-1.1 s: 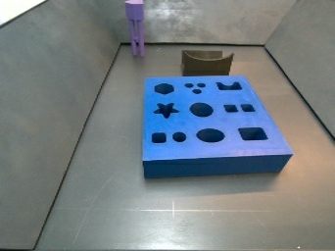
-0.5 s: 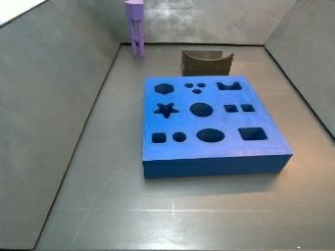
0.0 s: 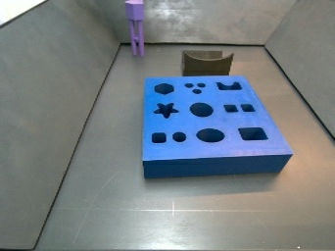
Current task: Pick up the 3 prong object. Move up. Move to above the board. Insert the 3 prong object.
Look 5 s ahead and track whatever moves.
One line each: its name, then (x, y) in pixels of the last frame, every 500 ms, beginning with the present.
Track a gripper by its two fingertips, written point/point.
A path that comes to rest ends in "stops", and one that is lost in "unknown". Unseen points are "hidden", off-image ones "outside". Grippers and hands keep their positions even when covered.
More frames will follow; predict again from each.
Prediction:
purple three-prong object: (136, 27) (136, 27) (136, 27) (133, 26) (133, 23) (133, 20) (129, 15) (118, 5) (115, 1) (121, 2) (130, 2)
gripper: outside (148, 6)/(119, 7) (148, 14)/(119, 15) (140, 15)/(127, 15) (138, 15)/(126, 15) (140, 13)/(127, 13) outside outside outside outside outside

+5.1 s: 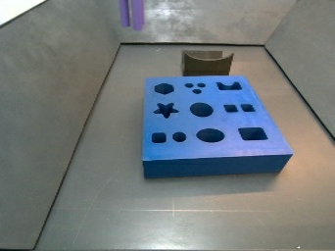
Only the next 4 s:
purple three-prong object: (131, 3) (150, 4) (169, 6) (184, 12) (195, 21) (207, 30) (201, 42) (194, 49) (192, 55)
gripper: outside outside outside outside outside (221, 15)/(200, 12) (215, 31)/(195, 29) (206, 37)/(187, 35) (203, 50)/(185, 47)

